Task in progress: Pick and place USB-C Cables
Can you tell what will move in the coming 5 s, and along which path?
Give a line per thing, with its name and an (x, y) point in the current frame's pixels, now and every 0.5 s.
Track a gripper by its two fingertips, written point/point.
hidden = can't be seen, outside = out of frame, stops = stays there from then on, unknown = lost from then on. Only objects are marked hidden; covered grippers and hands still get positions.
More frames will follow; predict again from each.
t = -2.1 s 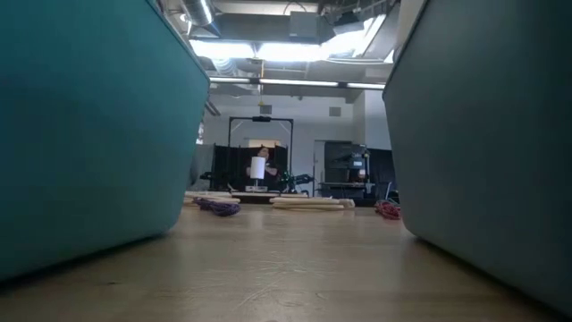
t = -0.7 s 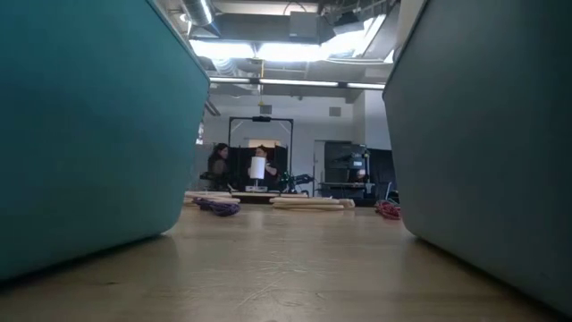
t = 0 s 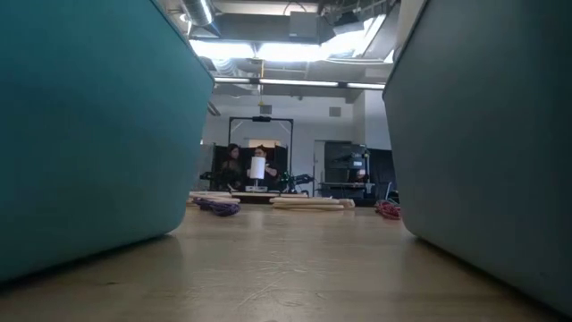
teal plastic bin: (97, 131) (107, 132) stops

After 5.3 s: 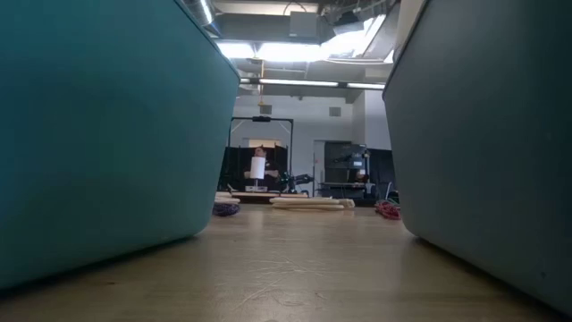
left gripper: outside outside outside outside outside outside (165, 183)/(207, 183) (168, 192)/(210, 192) outside outside (186, 166)/(228, 166)

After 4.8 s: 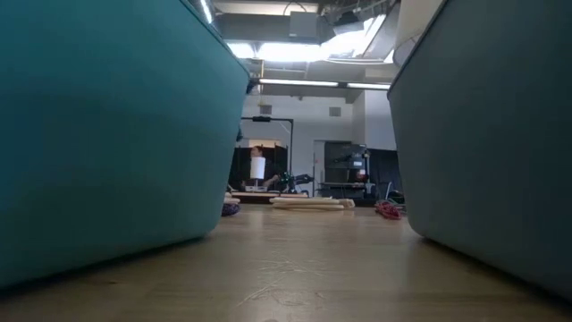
teal plastic bin: (113, 133) (113, 133) (113, 133) (113, 133) (113, 133) (113, 133) (113, 133) (113, 124) (126, 127) (139, 133) (139, 133)
left gripper: (183, 163)/(226, 163) (189, 170)/(231, 170) (195, 193)/(232, 191) (183, 139)/(228, 139) outside outside outside outside outside outside outside

